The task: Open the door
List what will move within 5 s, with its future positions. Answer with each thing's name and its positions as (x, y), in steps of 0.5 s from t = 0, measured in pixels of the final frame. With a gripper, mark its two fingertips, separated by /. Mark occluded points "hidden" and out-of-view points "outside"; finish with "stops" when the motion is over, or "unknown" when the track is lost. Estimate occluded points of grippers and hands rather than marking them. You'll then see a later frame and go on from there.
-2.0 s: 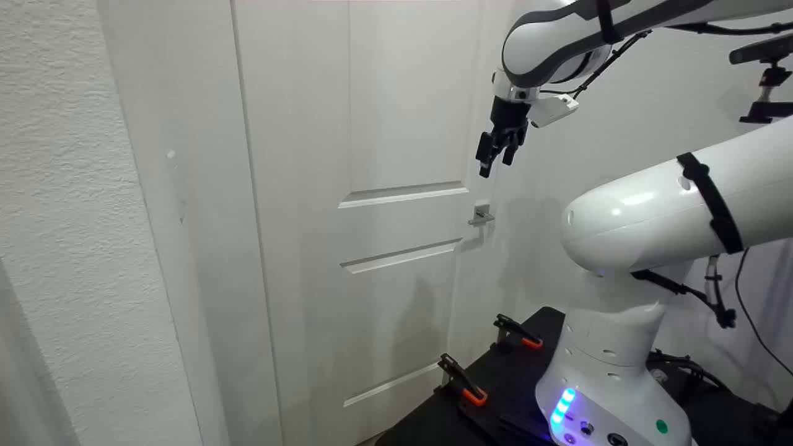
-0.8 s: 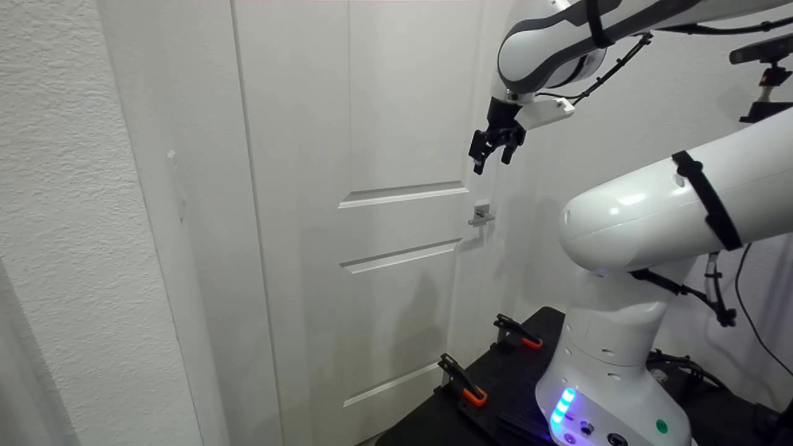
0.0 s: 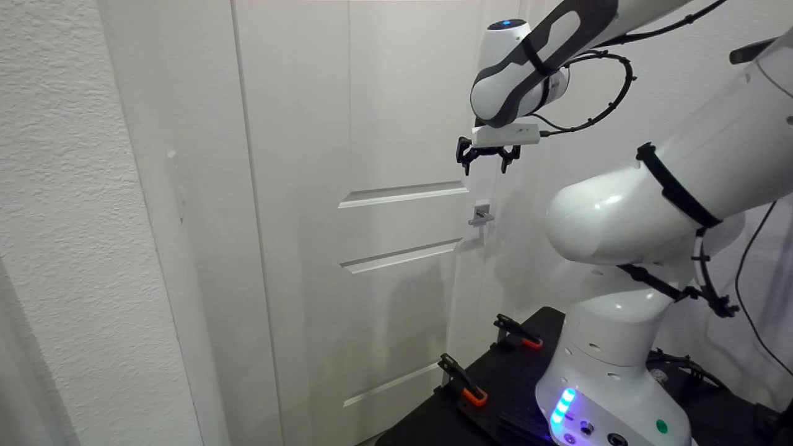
gripper: (500, 171)/(467, 173) (498, 177)/(466, 176) (502, 183)/(474, 180) (504, 191)/(479, 186) (498, 202)/(476, 193) (495, 213)/(475, 202) (491, 222)/(473, 210) (491, 229)/(473, 217) (490, 235)/(473, 224) (491, 240)/(474, 228) (492, 240)/(478, 231)

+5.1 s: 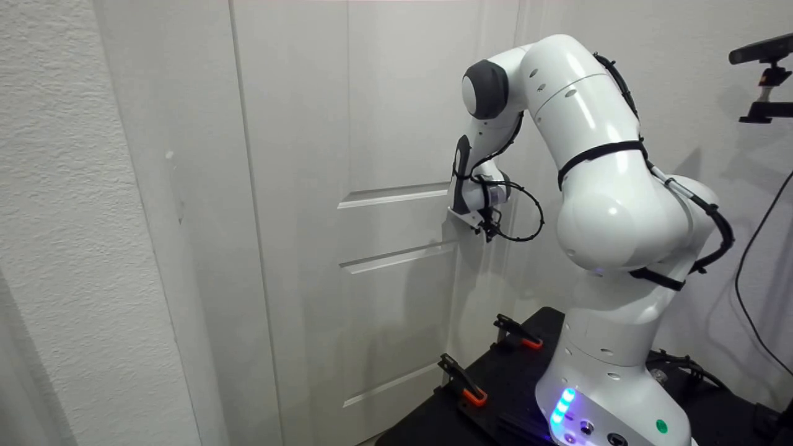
gripper: (490, 240)/(479, 233) (486, 239)/(485, 239) (487, 241)/(486, 241) (488, 241)/(487, 241) (486, 238)/(485, 238) (486, 237)/(485, 237) (483, 235)/(482, 234) (479, 232)/(478, 232) (473, 229)/(472, 229) (463, 224)/(463, 224) (462, 222)/(459, 220)

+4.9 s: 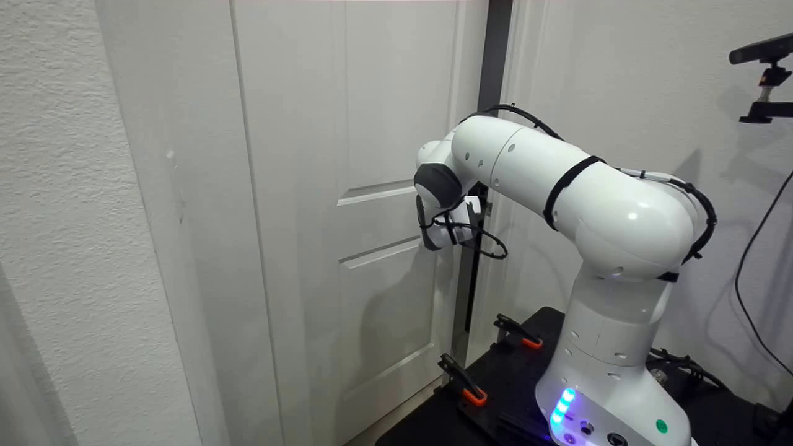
gripper: (461, 222)/(461, 222) (466, 222)/(456, 215) (469, 218)/(451, 206) (466, 213)/(449, 201) (465, 206)/(449, 194) (470, 197)/(452, 186) (473, 189)/(454, 180) (479, 180)/(459, 175) stops

